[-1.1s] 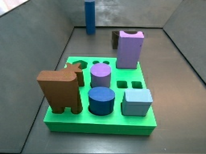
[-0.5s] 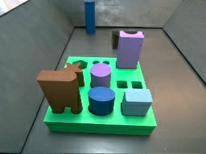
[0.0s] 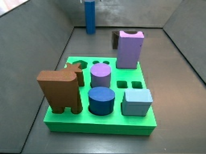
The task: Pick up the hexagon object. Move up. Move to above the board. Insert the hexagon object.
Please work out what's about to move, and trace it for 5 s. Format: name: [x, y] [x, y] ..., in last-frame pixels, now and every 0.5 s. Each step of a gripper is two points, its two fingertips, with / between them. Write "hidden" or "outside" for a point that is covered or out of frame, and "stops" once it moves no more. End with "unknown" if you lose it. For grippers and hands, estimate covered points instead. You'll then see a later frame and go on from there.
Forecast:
tall blue hexagonal prism: [90, 17] [92, 17] [93, 16] [92, 12] [91, 8] [89, 4] [87, 0] [82, 0] [84, 0] [89, 0] [92, 4]
gripper: [101, 2]/[83, 4] [96, 3]/[89, 4] [97, 1]/[90, 2] [97, 1]/[89, 1] outside outside outside outside outside outside outside

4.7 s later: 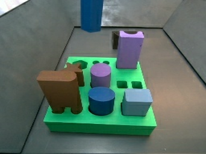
tall blue hexagonal prism: [92, 0] [92, 6] [88, 16] [84, 27] [79, 38] [76, 40] [79, 40] [78, 40] [80, 38] [80, 39] [77, 39]
green shape board with pegs: [101, 93] [101, 93] [101, 93] [101, 93] [101, 93] [101, 93] [104, 93] stops
gripper: outside outside outside [89, 13]/[73, 12] [89, 20]/[73, 20] [84, 23]/[68, 23] [87, 23]/[71, 24] [84, 22]/[69, 23] [86, 18]/[71, 19] [85, 18]/[71, 19] [83, 19]/[69, 20]

